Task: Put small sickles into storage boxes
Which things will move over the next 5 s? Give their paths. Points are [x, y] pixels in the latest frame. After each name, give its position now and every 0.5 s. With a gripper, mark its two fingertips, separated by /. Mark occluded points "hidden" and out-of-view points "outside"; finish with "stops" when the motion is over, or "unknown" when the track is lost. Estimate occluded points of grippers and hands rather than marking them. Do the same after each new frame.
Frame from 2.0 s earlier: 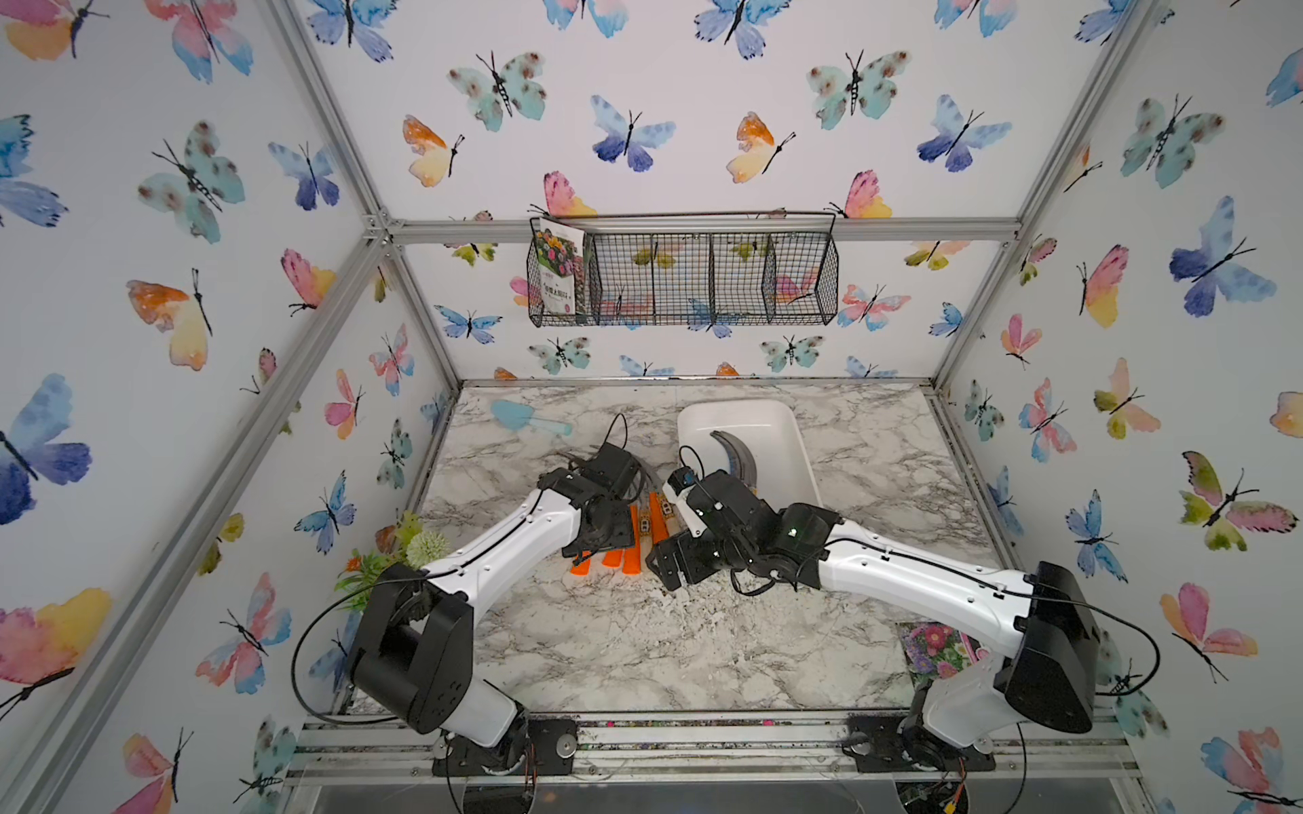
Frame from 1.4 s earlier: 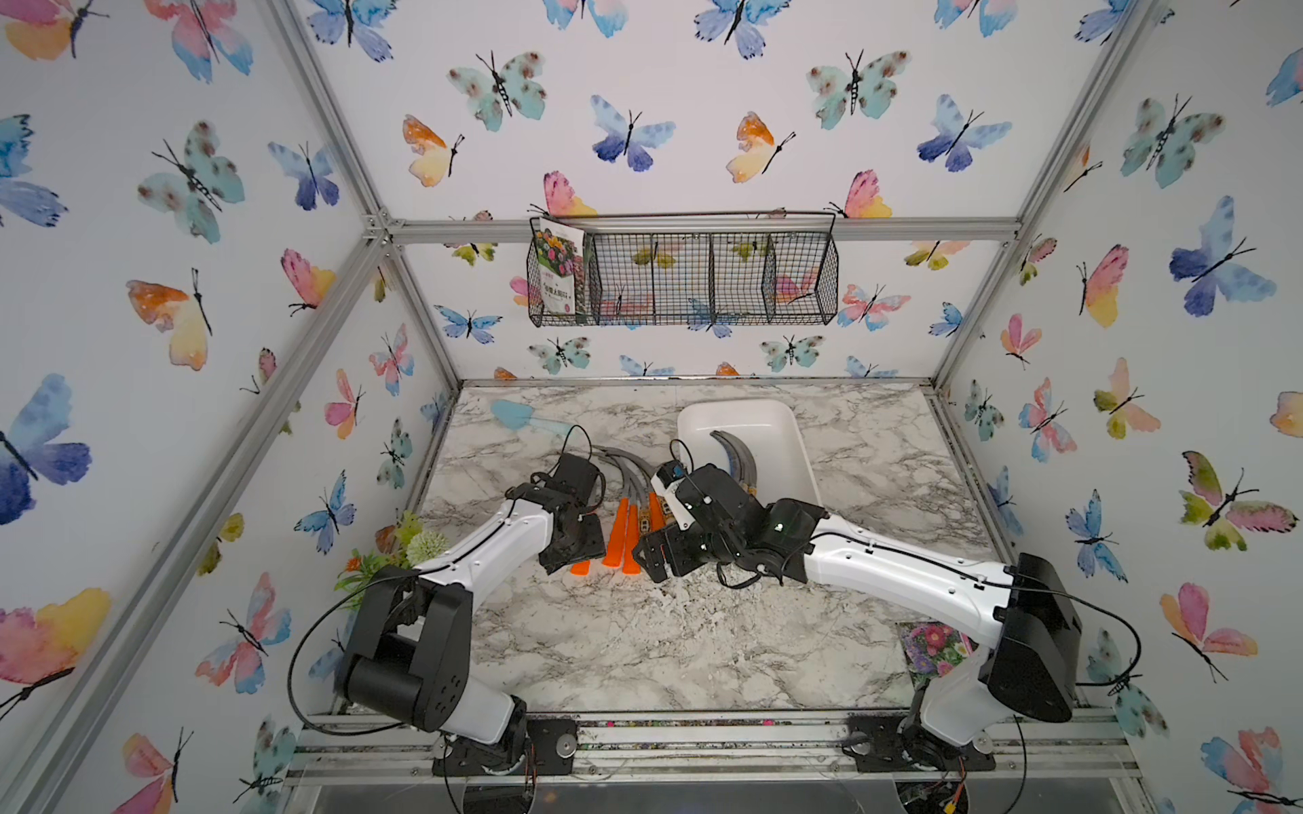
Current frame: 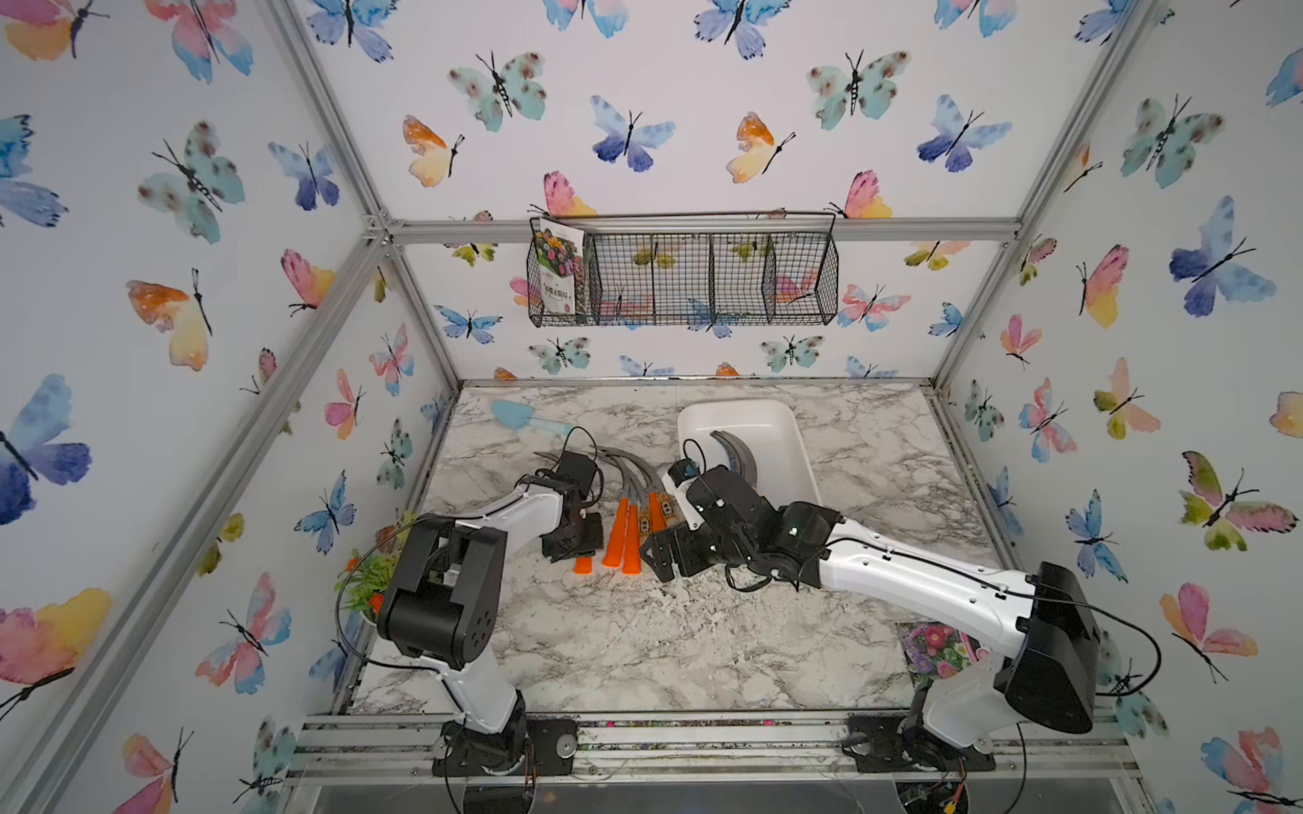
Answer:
orange-handled sickle: [586, 515] [588, 507] [588, 511] [588, 511] [589, 511] [590, 511] [596, 505] [600, 503] [612, 488] [623, 473] [646, 462]
robot's left gripper: [579, 553]/[590, 551] [581, 544]/[593, 542] [587, 532]/[595, 531] [579, 544]/[601, 541] [580, 551]/[598, 550] [582, 551]/[595, 550] [585, 543]/[598, 541] [586, 543]/[598, 541] [594, 529]/[607, 527] [602, 513]/[615, 511] [630, 501]/[644, 500]
robot's right gripper: [640, 550]/[685, 531] [641, 548]/[687, 529] [641, 547]/[687, 529] [644, 549]/[690, 530] [645, 548]/[691, 529] [646, 547]/[692, 528] [647, 546]/[694, 527] [647, 546]/[694, 527] [650, 542]/[697, 523] [657, 543]/[705, 523] [681, 519]/[730, 504]

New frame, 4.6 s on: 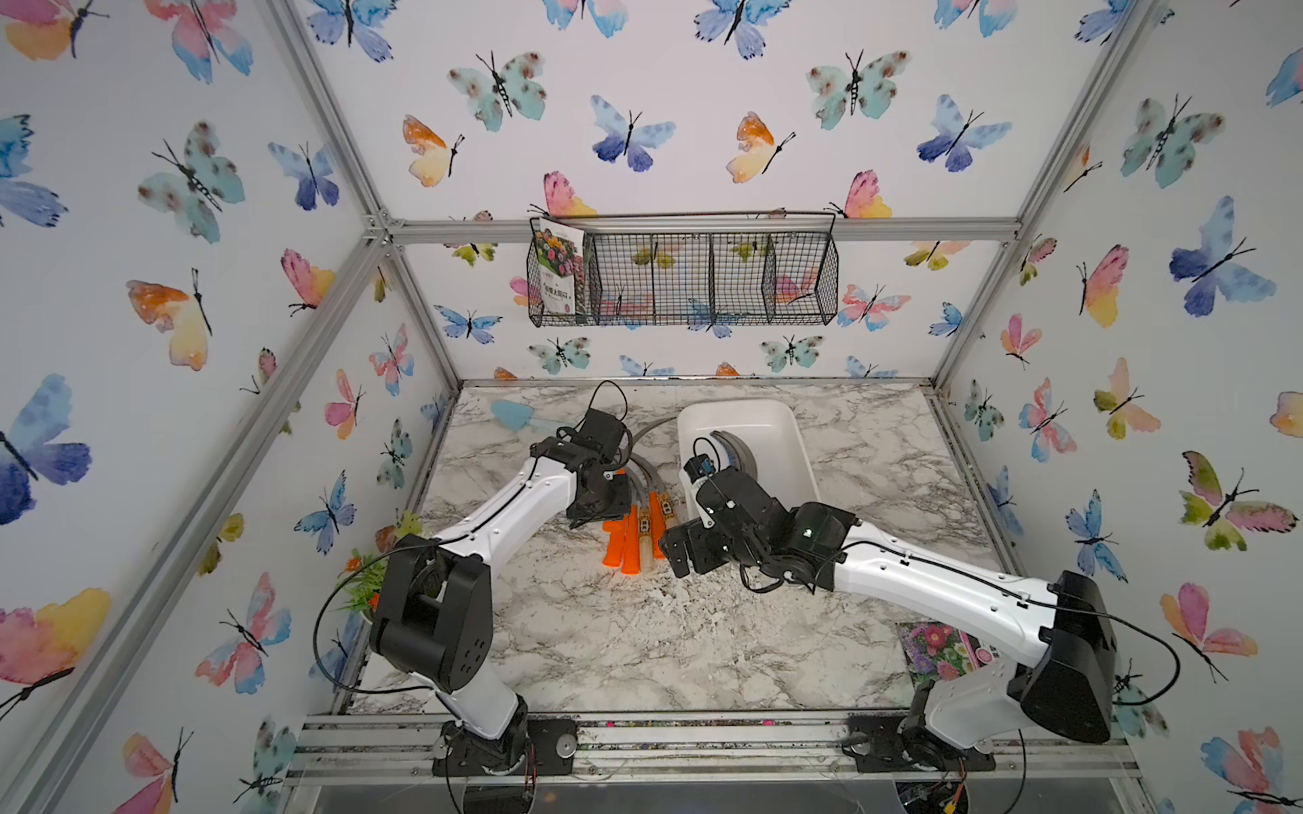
orange-handled sickle: [625, 470] [651, 460] [698, 466] [715, 466] [721, 478] stops
robot's left gripper: [606, 512]/[619, 510] [637, 499]/[650, 498] [677, 501]/[691, 502] [695, 500]/[708, 500] [702, 511]/[714, 512] [708, 510]/[721, 511] [707, 498]/[733, 499] [693, 481]/[744, 484] [672, 492]/[724, 496] [644, 518]/[690, 521] [637, 539]/[656, 539]
robot's right gripper: [660, 541]/[708, 521] [688, 515]/[737, 501] [725, 505]/[774, 495] [746, 509]/[797, 502] [752, 516]/[802, 508] [752, 519]/[802, 512] [751, 520]/[801, 512] [746, 517]/[794, 510] [738, 516]/[785, 510] [719, 530]/[765, 522] [684, 563]/[731, 550]

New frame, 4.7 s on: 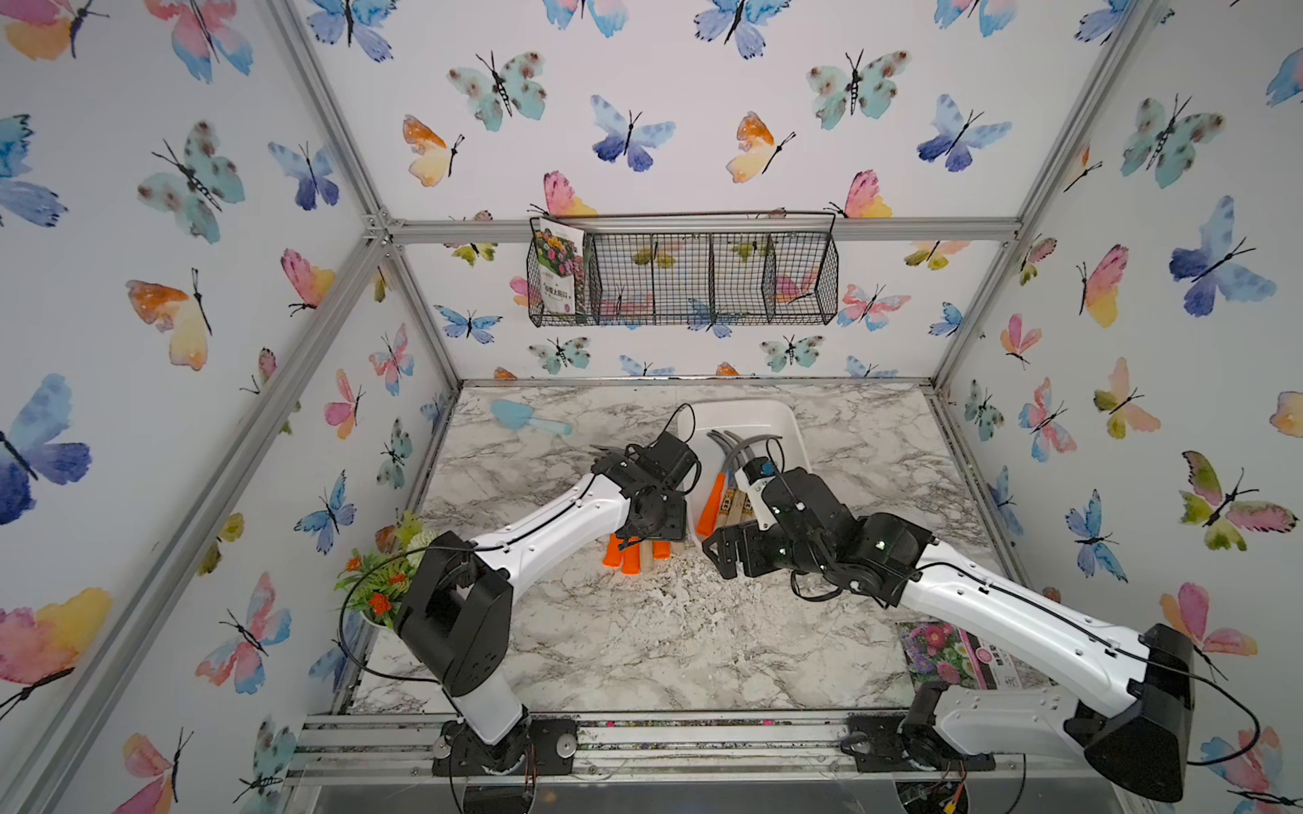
wooden-handled sickle: [641, 509] [641, 509] [641, 509] [641, 509] [641, 509] [641, 507] [636, 497] [631, 487] [642, 481] [663, 474] [684, 468]
robot's left gripper: [638, 527]/[675, 528] [636, 541]/[651, 540] [637, 540]/[648, 539] [638, 540]/[652, 540] [643, 540]/[653, 540] [642, 536]/[653, 537] [638, 529]/[649, 530] [635, 526]/[646, 525] [648, 495]/[659, 494] [663, 498]/[674, 498] [687, 494]/[699, 495]
robot's right gripper: [703, 545]/[749, 534] [679, 565]/[726, 551] [678, 566]/[725, 553] [679, 565]/[727, 551] [678, 565]/[727, 551] [679, 562]/[728, 548] [679, 559]/[728, 545] [679, 558]/[729, 544] [683, 554]/[732, 541] [692, 551]/[743, 538] [717, 548]/[769, 537]

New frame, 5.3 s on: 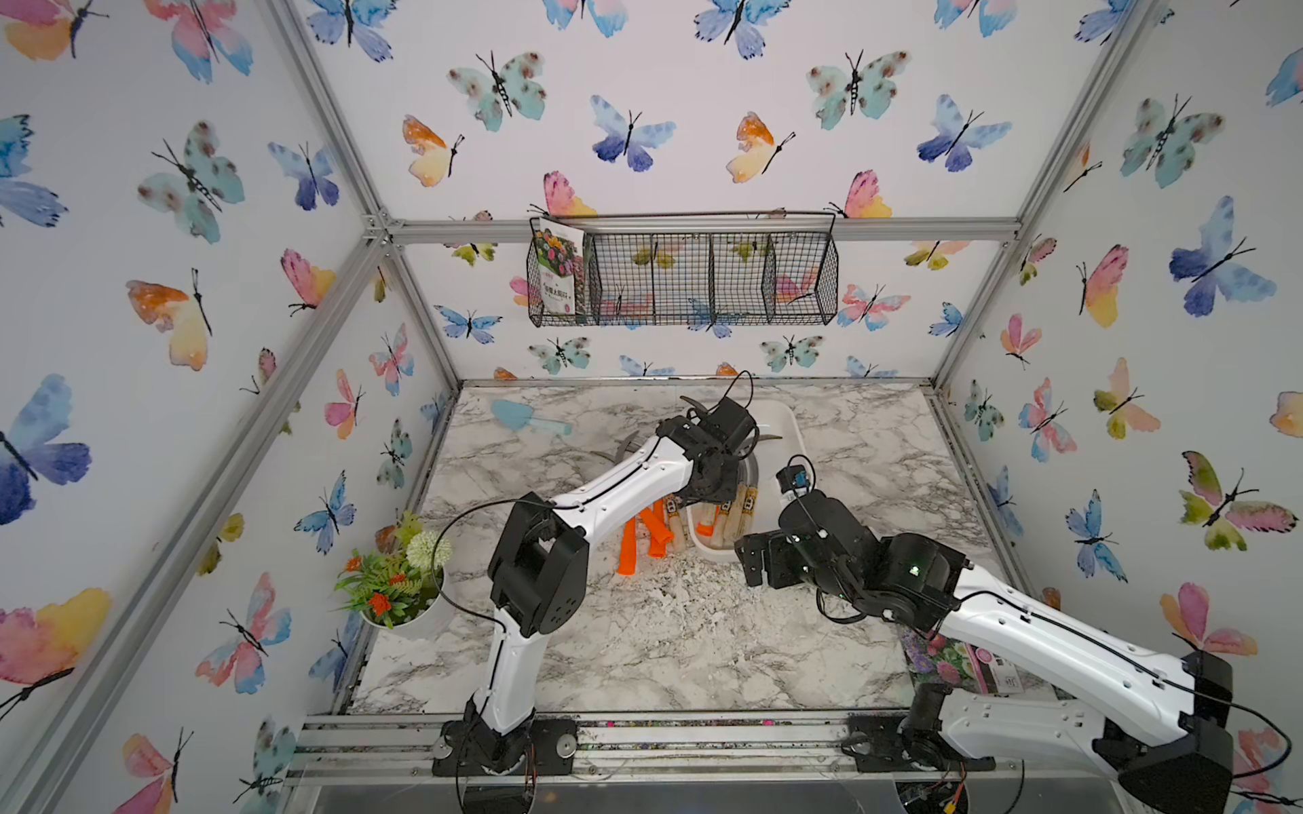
wooden-handled sickle: [704, 466] [729, 476] [745, 480] [751, 484] stops
robot's left gripper: [705, 491]/[716, 492] [728, 506]/[739, 506] [750, 504]/[761, 504] [764, 505]/[777, 505] [749, 504]/[793, 504] [731, 485]/[782, 485] [696, 487]/[748, 487] [664, 499]/[710, 496] [646, 508]/[679, 502] [628, 521]/[654, 510] [638, 531]/[660, 518]
robot's right gripper: [737, 544]/[790, 535] [770, 533]/[824, 529] [775, 539]/[828, 534] [778, 543]/[831, 537] [777, 545]/[829, 538] [769, 541]/[820, 533] [752, 537]/[801, 529] [735, 536]/[784, 529] [707, 550]/[754, 540] [685, 563]/[733, 549] [688, 558]/[737, 544]

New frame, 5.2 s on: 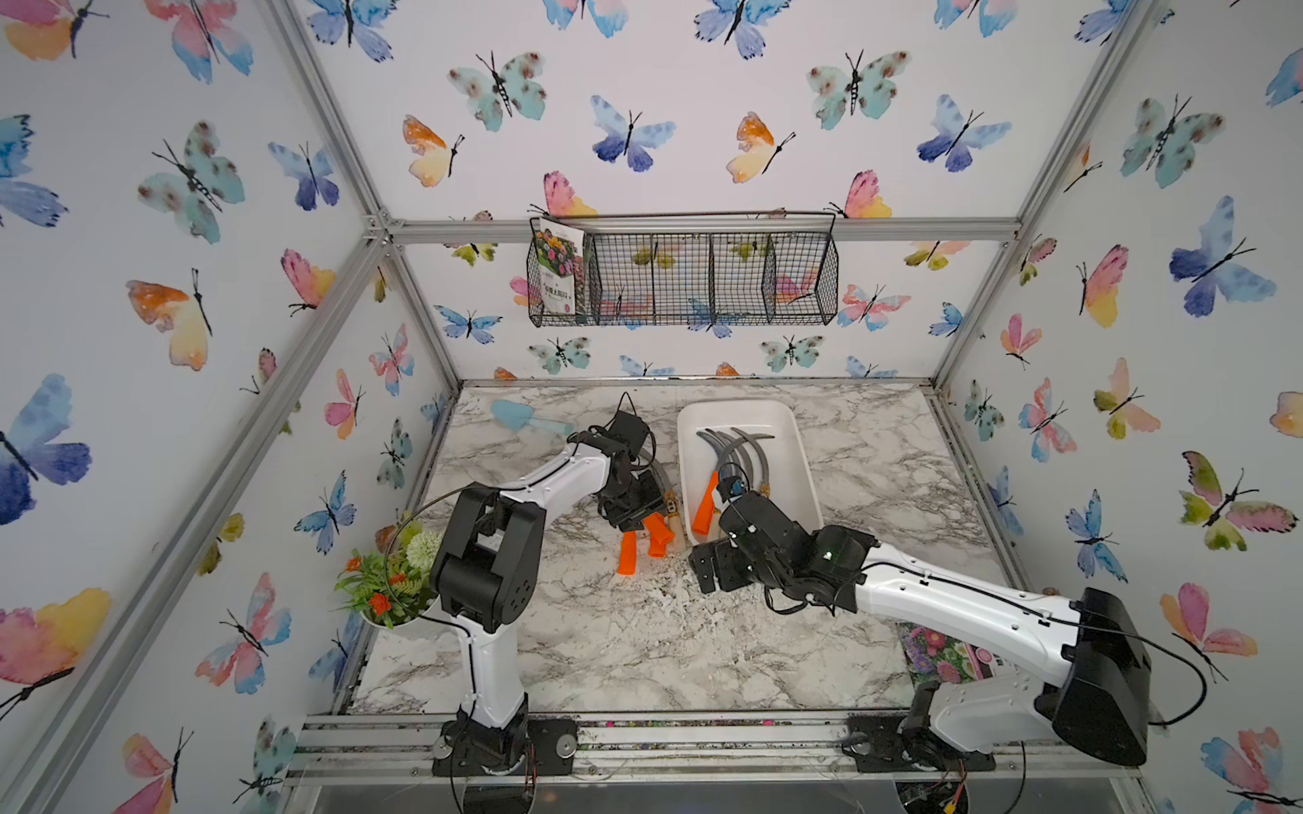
orange-handled sickle: [639, 499] [639, 499] [639, 497] [639, 484] [645, 471] [670, 464] [694, 469] [711, 484] stops
robot's left gripper: [643, 526]/[665, 513] [646, 530]/[665, 520] [652, 525]/[661, 519] [647, 514]/[657, 509] [645, 507]/[656, 502] [670, 497]/[682, 493] [700, 498]/[712, 496] [705, 510]/[717, 510] [705, 513]/[723, 513] [698, 505]/[740, 505] [678, 495]/[729, 493]
robot's right gripper: [688, 558]/[737, 544] [688, 555]/[737, 541] [688, 554]/[738, 540] [689, 554]/[738, 540] [696, 548]/[747, 535] [720, 547]/[771, 536] [755, 530]/[808, 525] [774, 522]/[826, 518] [772, 524]/[824, 520] [770, 526]/[821, 521] [757, 524]/[806, 519]

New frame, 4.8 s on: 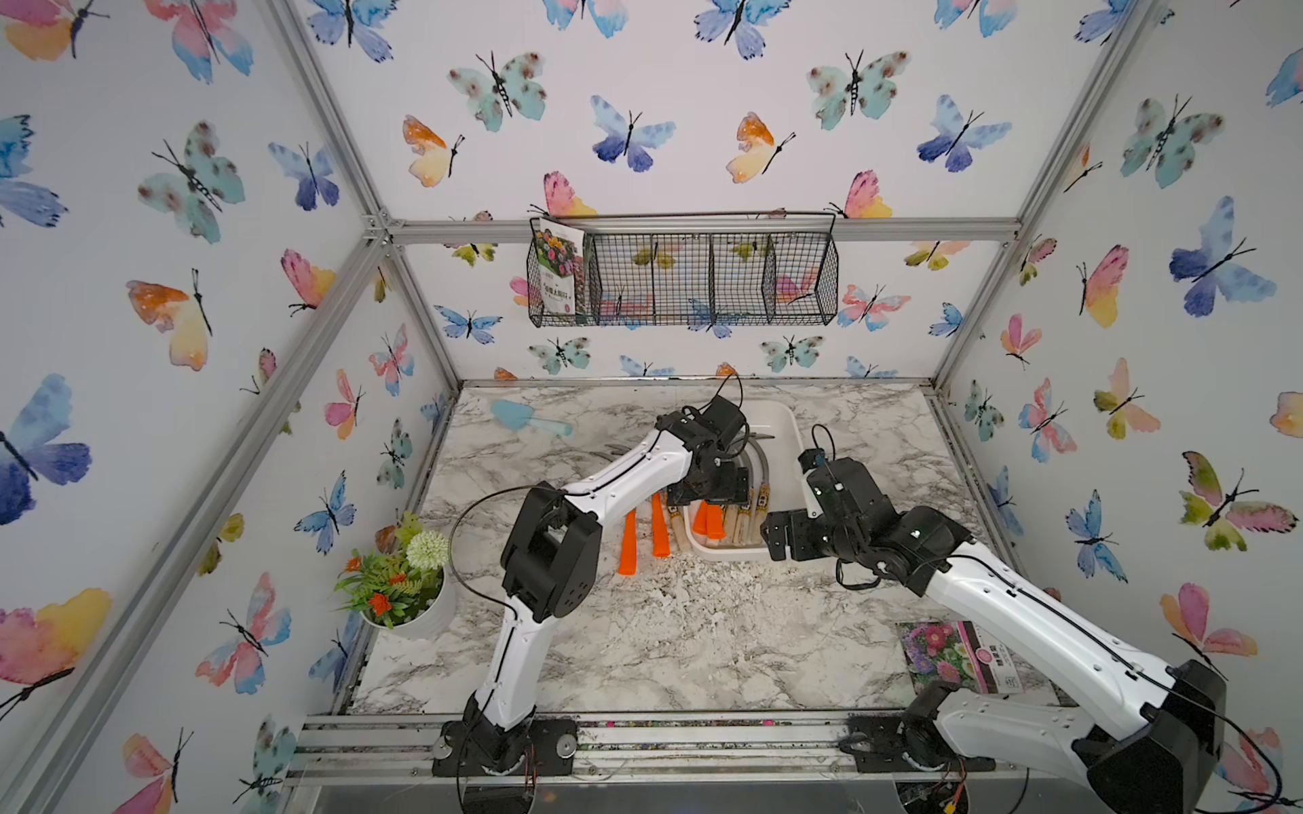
robot's left gripper: [688, 499]/[738, 498] [658, 499]/[711, 494] [614, 516]/[667, 507] [559, 541]/[614, 524] [535, 559]/[591, 537] [525, 573]/[581, 549] [524, 575]/[580, 550] [526, 577]/[581, 552] [528, 579]/[583, 554] [535, 576]/[589, 553] [554, 566]/[607, 548]
robot's right gripper: [763, 527]/[813, 522] [742, 519]/[790, 514] [705, 525]/[752, 516] [665, 521]/[713, 510] [636, 515]/[684, 502] [621, 522]/[667, 508] [635, 526]/[681, 513] [668, 531]/[696, 523] [666, 517]/[694, 510] [676, 515]/[694, 509] [684, 529]/[702, 523]

